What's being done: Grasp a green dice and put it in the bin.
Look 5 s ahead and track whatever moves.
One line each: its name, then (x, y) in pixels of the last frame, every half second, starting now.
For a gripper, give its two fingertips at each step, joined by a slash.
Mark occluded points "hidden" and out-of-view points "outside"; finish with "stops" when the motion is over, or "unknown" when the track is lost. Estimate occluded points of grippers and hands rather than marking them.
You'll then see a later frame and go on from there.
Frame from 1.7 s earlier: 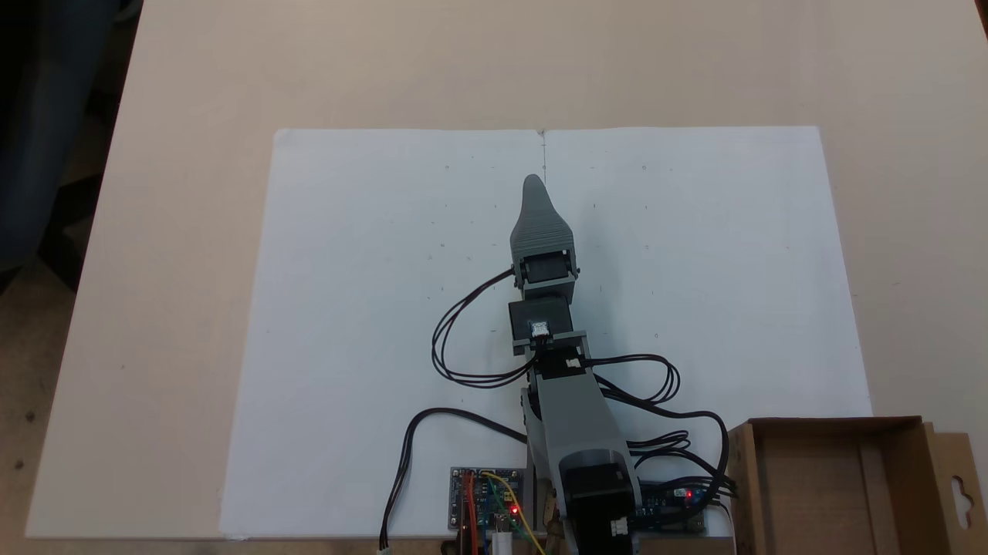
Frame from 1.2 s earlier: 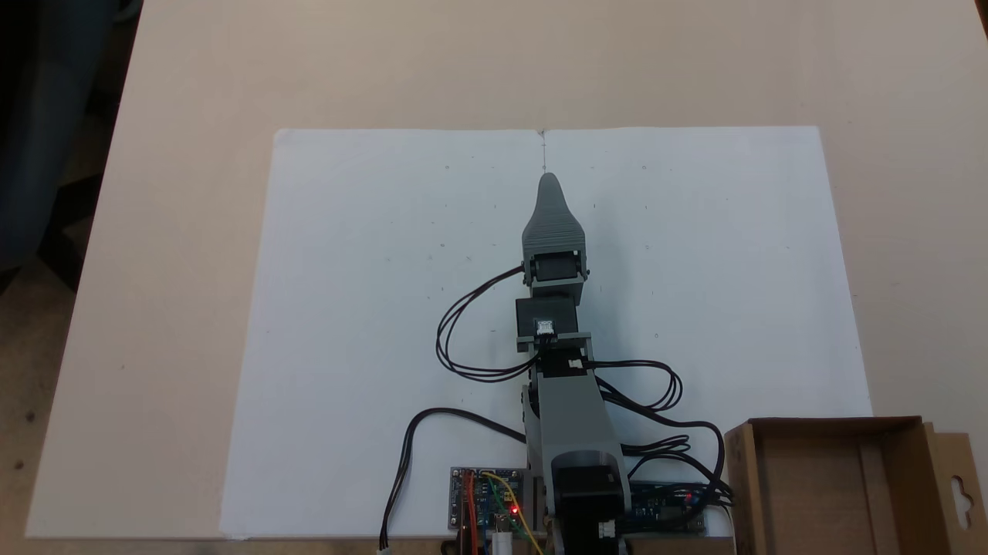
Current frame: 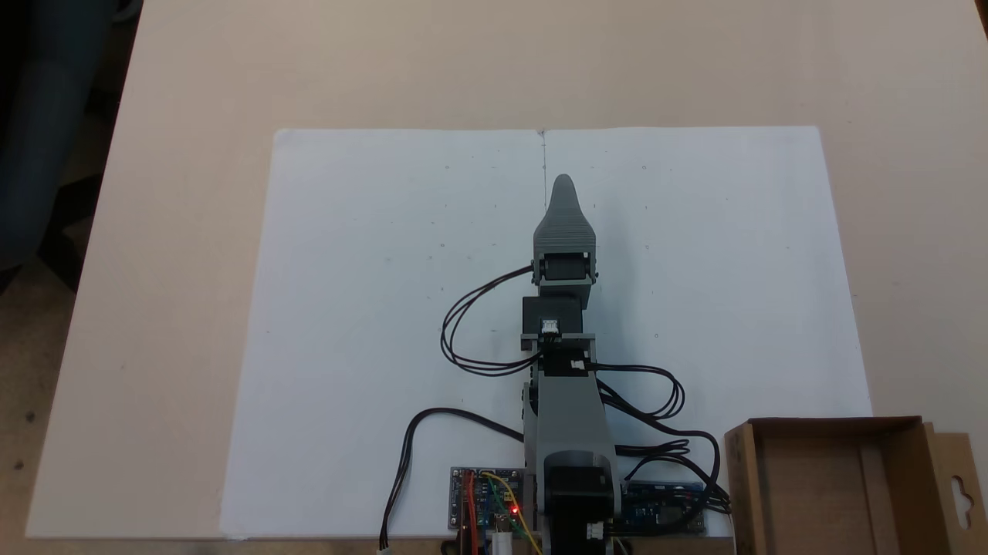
gray robot gripper: (563, 177)/(562, 187) (561, 202)/(560, 215) (559, 228)/(558, 243) (557, 253)/(556, 271) (551, 276)/(550, 294) (546, 290)/(548, 313) (543, 290)/(548, 329) (541, 286)/(548, 342) (535, 284)/(546, 346) (532, 293)/(545, 354) (533, 300)/(546, 359)

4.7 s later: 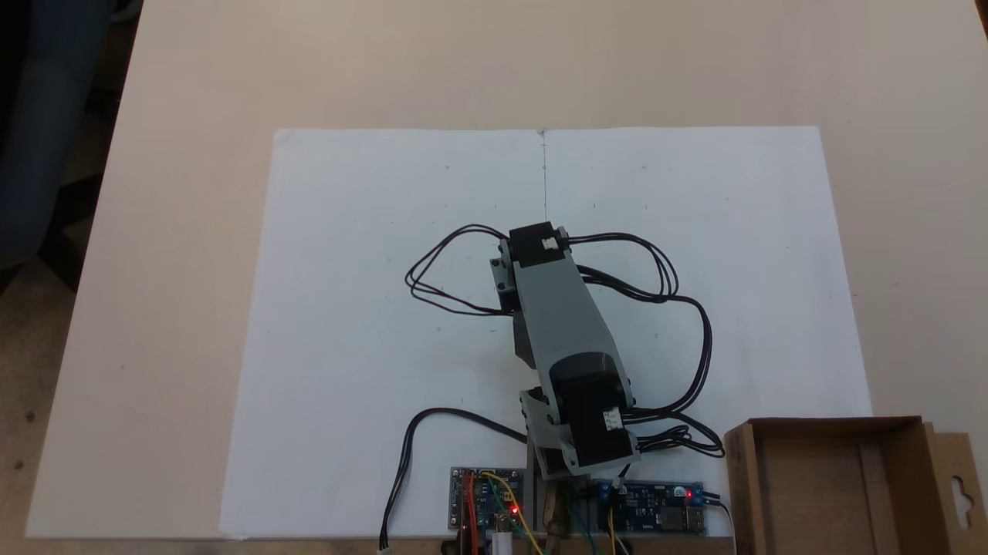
green dice: hidden hidden hidden hidden hidden hidden hidden hidden hidden (885, 506) (857, 522)
gray robot gripper: (531, 299)/(545, 358) (534, 301)/(546, 359) (538, 306)/(547, 355) (540, 310)/(548, 351) (541, 312)/(548, 350) (547, 306)/(552, 344) (604, 259)/(599, 294) (804, 234)/(776, 256) (850, 406)/(811, 404) (867, 452)/(811, 443) (891, 343)/(833, 350)

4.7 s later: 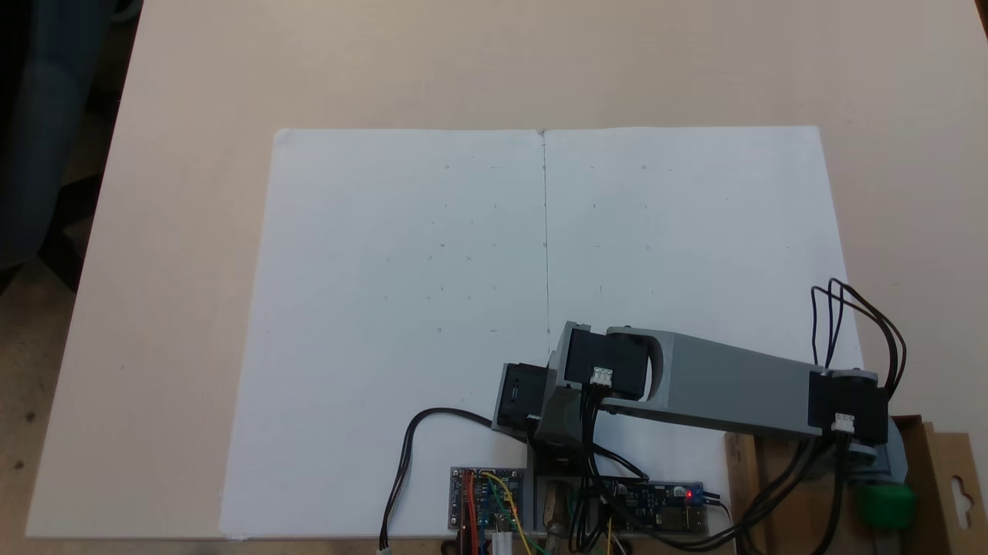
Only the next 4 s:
green dice: (885, 506) (839, 533) (821, 544) stops
gray robot gripper: (886, 458)/(821, 447) (895, 266)/(841, 285) (769, 117)/(739, 151) (624, 75)/(614, 100) (574, 111)/(571, 127) (563, 177)/(562, 188) (557, 188)/(556, 197) (561, 176)/(560, 186) (563, 168)/(562, 179)

